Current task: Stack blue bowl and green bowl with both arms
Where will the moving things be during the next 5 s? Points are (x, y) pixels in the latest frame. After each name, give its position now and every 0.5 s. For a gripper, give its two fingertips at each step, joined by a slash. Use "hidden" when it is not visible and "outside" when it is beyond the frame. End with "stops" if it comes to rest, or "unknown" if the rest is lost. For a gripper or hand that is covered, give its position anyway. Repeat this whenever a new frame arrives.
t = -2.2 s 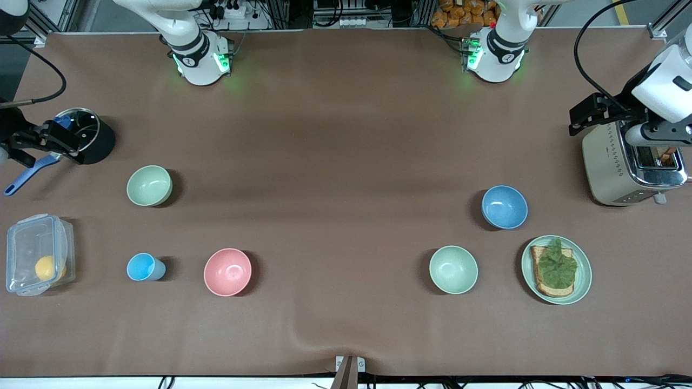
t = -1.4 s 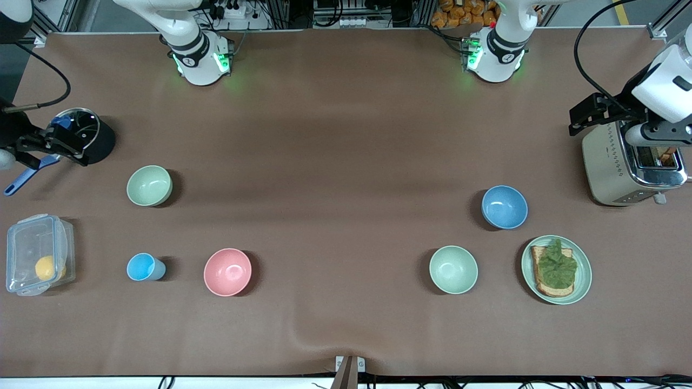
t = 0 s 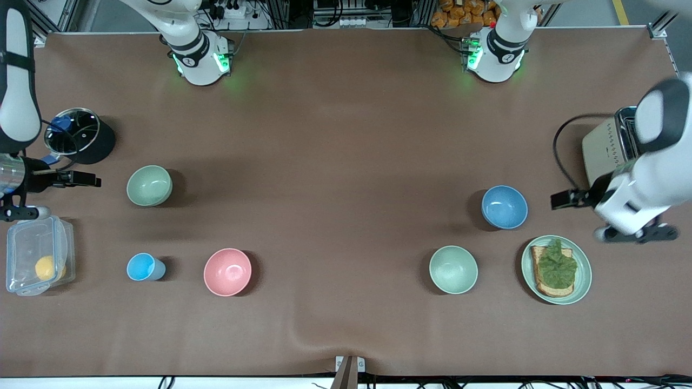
green bowl: (149, 186) (149, 186) (149, 186) (149, 186) (150, 185) (150, 184) (161, 183) (217, 180) (283, 172) (304, 170) (325, 167)
blue bowl: (504, 206) (504, 206) (504, 206) (504, 206) (511, 213) (518, 220) (521, 225) (509, 222) (496, 219) (492, 218) (488, 217)
robot's left gripper: (554, 206)/(593, 205) (522, 225)/(553, 222) (509, 216)/(538, 214) (502, 213)/(529, 211) (509, 213)/(517, 212) (525, 221)/(527, 220) (544, 224)/(546, 223) (525, 220)/(527, 219) (513, 216)/(515, 216) stops
robot's right gripper: (66, 184)/(98, 183) (86, 191)/(114, 190) (107, 190)/(131, 190) (117, 193)/(132, 192) (125, 193)/(134, 192) (136, 190)/(137, 190) (137, 185)/(138, 185) (201, 179)/(202, 179) (266, 168)/(267, 168) (305, 164)/(306, 164) (312, 159)/(313, 160)

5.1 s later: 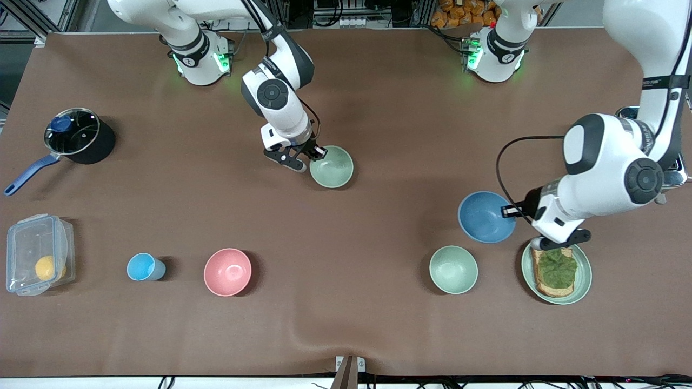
blue bowl: (487, 217) (448, 201) (409, 184) (365, 174) (338, 165) (331, 161) stops
robot's left gripper: (503, 214)/(505, 214) (473, 201)/(475, 201) (430, 183)/(432, 182) (381, 172)/(383, 171) (355, 162)/(357, 161) (349, 157)/(350, 157) (350, 159)/(352, 159) (339, 161)/(361, 159) (346, 171)/(376, 167) (394, 198)/(425, 190) (446, 210)/(480, 201)
robot's right gripper: (313, 158)/(315, 159) (304, 154)/(322, 163) (280, 162)/(299, 181) (290, 165)/(302, 188) (299, 166)/(308, 190) (300, 166)/(309, 190) (301, 166)/(309, 190) (300, 167)/(309, 190) (286, 173)/(297, 196) (236, 168)/(253, 189) (190, 170)/(213, 190)

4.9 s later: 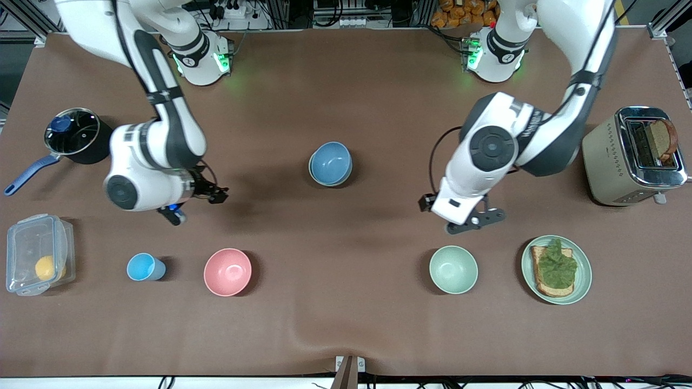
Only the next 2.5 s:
robot's left gripper: (430, 209)/(463, 199) (495, 205)/(532, 197) (534, 168)/(576, 162) (567, 129)/(614, 128) (562, 127)/(609, 129) (562, 127)/(608, 129)
robot's right gripper: (204, 169)/(225, 189) (158, 174)/(186, 191) (103, 185)/(133, 200) (61, 201)/(93, 216) (24, 187)/(63, 198) (32, 157)/(71, 165)

